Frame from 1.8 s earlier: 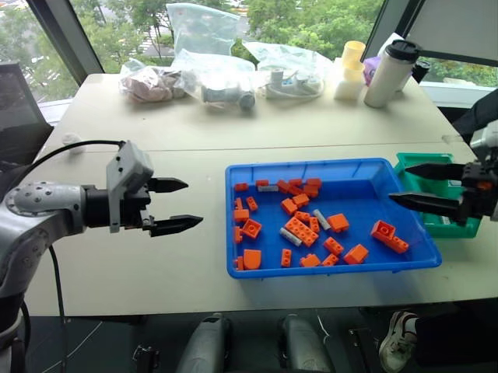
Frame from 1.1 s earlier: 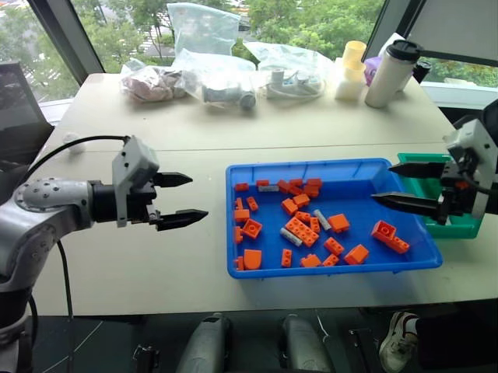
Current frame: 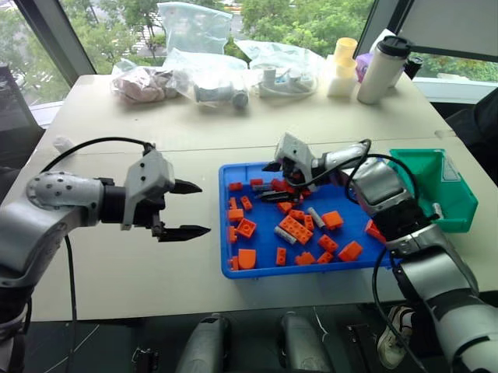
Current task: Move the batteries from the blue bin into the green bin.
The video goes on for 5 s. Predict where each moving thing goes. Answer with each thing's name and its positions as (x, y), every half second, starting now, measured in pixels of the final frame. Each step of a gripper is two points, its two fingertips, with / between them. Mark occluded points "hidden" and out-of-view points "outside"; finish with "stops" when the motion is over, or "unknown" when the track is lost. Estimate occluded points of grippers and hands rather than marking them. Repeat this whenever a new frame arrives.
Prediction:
gray battery: (262, 187) (260, 186) (259, 190) (379, 150) (435, 148) (431, 181) (425, 197) stops
gray battery: (285, 235) (283, 234) (283, 234) (284, 234) (285, 234) (283, 233) (282, 233) (283, 234) (284, 234) (282, 233) (322, 192)
left gripper: (203, 190)/(212, 229) (201, 187)/(212, 225) (202, 186)/(214, 224) (250, 154)/(261, 192) (273, 144)/(282, 181) (273, 147)/(280, 184) (261, 156)/(268, 194) (245, 169)/(252, 208) (229, 182)/(237, 221) (231, 179)/(238, 219) (242, 165)/(252, 203)
right gripper: (261, 169)/(258, 197) (261, 178)/(255, 204) (258, 186)/(254, 194) (375, 151)/(373, 155) (430, 150)/(428, 153) (436, 151)/(416, 156) (401, 163)/(374, 174) (341, 192)/(322, 212) (280, 221)/(269, 250) (277, 223)/(270, 240) (317, 187)/(314, 194)

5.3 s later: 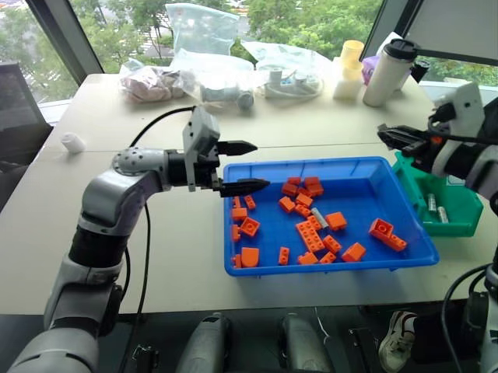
orange toy brick: (335, 221) (331, 219) (329, 219) (335, 220) (336, 220) (348, 207) hidden hidden hidden hidden (370, 196)
left gripper: (258, 148)/(271, 183) (263, 150)/(273, 185) (261, 157)/(269, 194) (252, 169)/(258, 207) stops
right gripper: (380, 131)/(377, 134) (393, 142)/(381, 153) (392, 145)/(368, 165) (347, 186)/(334, 215) (333, 204)/(326, 228) (343, 198)/(337, 216) (344, 192)/(338, 213) (333, 195)/(325, 222) (324, 199)/(316, 227) (323, 205)/(317, 222) (322, 210)/(317, 217)

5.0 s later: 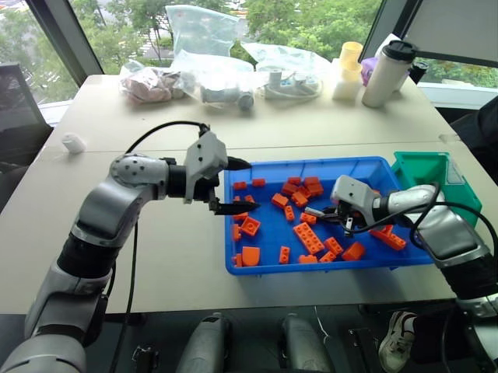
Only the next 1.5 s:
gray battery: (315, 212) (377, 185) (434, 166) (426, 188)
left gripper: (252, 166)/(261, 205) (265, 159)/(275, 197) (276, 150)/(287, 188) (264, 142)/(277, 178)
right gripper: (322, 210)/(317, 217) (378, 188)/(378, 198) (433, 166)/(431, 177) (442, 148)/(414, 158)

